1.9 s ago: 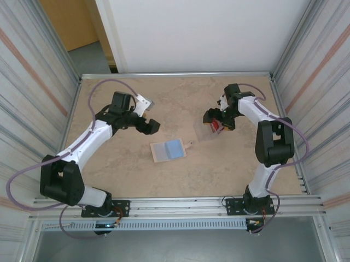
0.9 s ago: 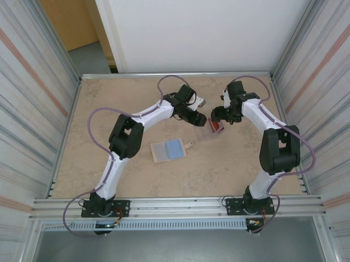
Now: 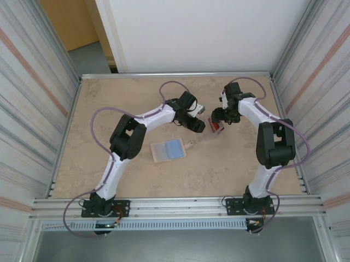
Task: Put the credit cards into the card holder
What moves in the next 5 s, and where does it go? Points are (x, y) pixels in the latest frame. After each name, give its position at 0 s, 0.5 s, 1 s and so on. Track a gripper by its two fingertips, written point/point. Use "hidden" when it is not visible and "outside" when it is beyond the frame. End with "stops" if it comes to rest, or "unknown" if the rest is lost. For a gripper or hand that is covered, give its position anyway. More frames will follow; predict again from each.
red credit card: (216, 124) (216, 124) (216, 123) (216, 123) (216, 122) (217, 122) (217, 118) (217, 114) (212, 107) (194, 121) (178, 130)
robot's left gripper: (194, 126)/(202, 130) (194, 126)/(202, 130) (194, 126)/(202, 131) (194, 126)/(202, 131) (194, 126)/(202, 131) (194, 126)/(202, 131) (194, 126)/(202, 131) (193, 126)/(202, 131) (186, 114)/(196, 124) (161, 120)/(164, 128) (166, 122)/(166, 129)
robot's right gripper: (215, 121)/(227, 120) (216, 121)/(227, 120) (217, 120)/(228, 119) (218, 118)/(227, 118) (218, 119)/(223, 118) (218, 118)/(219, 118) (217, 119)/(217, 119) (218, 116)/(218, 116) (217, 103)/(217, 103) (197, 121)/(197, 121) (181, 128)/(181, 128)

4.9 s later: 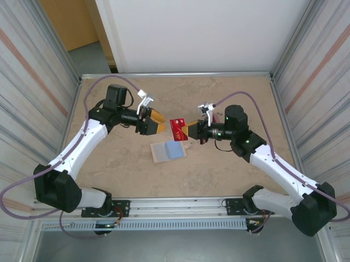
red credit card: (179, 129) (177, 130) (174, 132) (185, 130) (185, 140) (180, 142) (174, 144) (170, 146) (170, 148) stops
robot's left gripper: (165, 121)/(165, 128) (170, 127)/(170, 127) (169, 126)/(169, 127) (161, 130)/(161, 130) (156, 149)/(156, 149) (155, 149)/(155, 149) (157, 149)/(157, 150) (155, 152)/(156, 152) stops
robot's right gripper: (183, 128)/(183, 128) (178, 130)/(178, 130) (177, 131)/(177, 131) (188, 130)/(188, 130) (187, 139)/(187, 139) (177, 141)/(177, 141) (174, 144)/(174, 144) (173, 146)/(173, 146) (173, 149)/(173, 149) stops

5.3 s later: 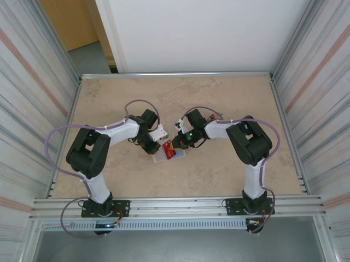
red credit card: (170, 150) (167, 147) (167, 148) (166, 148) (166, 148) (165, 149) (164, 150) stops
robot's right gripper: (171, 148)/(171, 148) (168, 146)/(168, 146) (168, 146)/(168, 146) (168, 146)/(168, 146) (167, 146)/(167, 146) (166, 148)/(166, 148) (166, 149)/(166, 149) (166, 148)/(166, 148) (165, 148)/(165, 148) (164, 151)/(167, 151) (162, 152)/(165, 152)

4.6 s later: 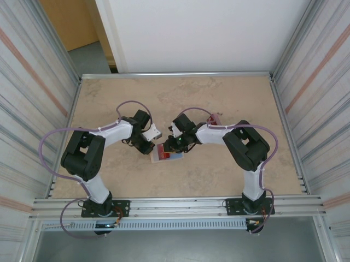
robot's left gripper: (150, 152)/(150, 152) (150, 151)/(150, 151) (150, 151)/(151, 151) (150, 151)/(151, 151) (150, 151)/(150, 151) (150, 151)/(150, 151) (149, 150)/(151, 151) (152, 137)/(158, 143) (162, 134)/(169, 143) (169, 143)/(174, 151) (167, 145)/(172, 153)
robot's right gripper: (164, 151)/(167, 151) (162, 152)/(165, 152) (164, 152)/(168, 152) (164, 152)/(167, 152) (163, 152)/(165, 152) (162, 152)/(164, 152) (164, 151)/(167, 150) (179, 149)/(182, 149) (181, 150)/(182, 150) (183, 153)/(184, 153) (181, 151)/(181, 151)

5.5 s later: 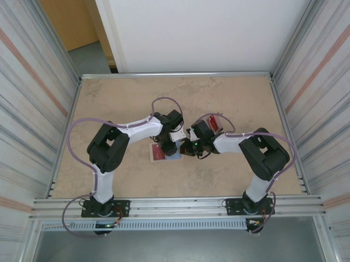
robot's left gripper: (167, 147)/(171, 153) (167, 148)/(169, 151) (167, 148)/(169, 151) (167, 148)/(169, 151) (167, 148)/(169, 151) (167, 148)/(169, 151) (166, 146)/(170, 151) (153, 133)/(160, 138) (148, 133)/(155, 138) (154, 137)/(154, 138) (156, 147)/(156, 147)
robot's right gripper: (180, 152)/(180, 152) (180, 152)/(180, 152) (180, 151)/(182, 152) (176, 147)/(177, 148) (176, 149)/(178, 150) (175, 149)/(177, 150) (175, 151)/(175, 151) (168, 149)/(168, 149) (159, 149)/(162, 150) (158, 151)/(159, 152) (159, 153)/(159, 153)

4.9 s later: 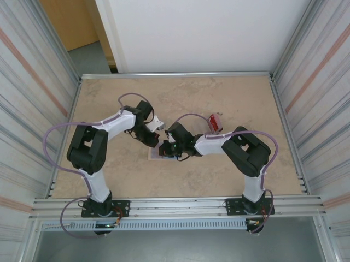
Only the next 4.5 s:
robot's left gripper: (156, 146)/(156, 146) (155, 148)/(155, 148) (155, 130)/(160, 133) (178, 113)/(184, 119) (185, 118)/(193, 126) (191, 115)/(200, 124) (192, 120)/(201, 128) (192, 123)/(200, 130) stops
robot's right gripper: (159, 153)/(159, 153) (160, 154)/(160, 154) (177, 141)/(182, 141) (217, 128)/(229, 130) (228, 129)/(242, 132) (223, 122)/(234, 124) (217, 119)/(227, 120) (215, 119)/(224, 120) (213, 120)/(223, 121) (213, 122)/(223, 122)

